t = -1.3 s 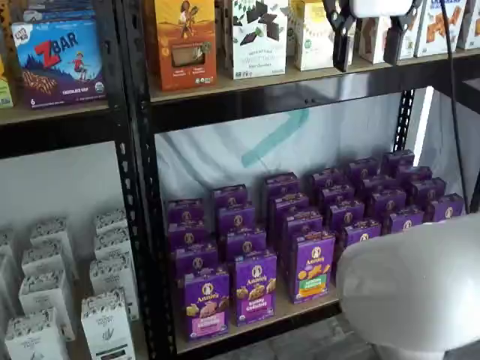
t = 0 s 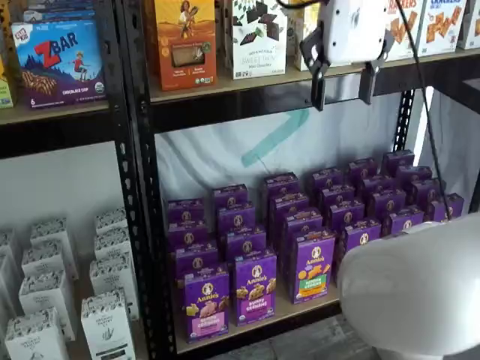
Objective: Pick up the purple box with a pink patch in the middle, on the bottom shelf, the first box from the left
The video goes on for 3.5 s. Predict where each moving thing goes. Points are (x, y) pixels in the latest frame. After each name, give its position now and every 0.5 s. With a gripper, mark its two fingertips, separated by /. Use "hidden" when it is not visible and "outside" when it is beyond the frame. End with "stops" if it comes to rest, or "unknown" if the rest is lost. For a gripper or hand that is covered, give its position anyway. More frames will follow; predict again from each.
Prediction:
white gripper with black fingers: (319, 110)/(367, 103) (302, 148)/(348, 144) (283, 191)/(328, 188) (274, 227)/(316, 222) (267, 259)/(307, 252) (264, 274)/(303, 267) (253, 278)/(290, 271) (244, 279)/(279, 273)

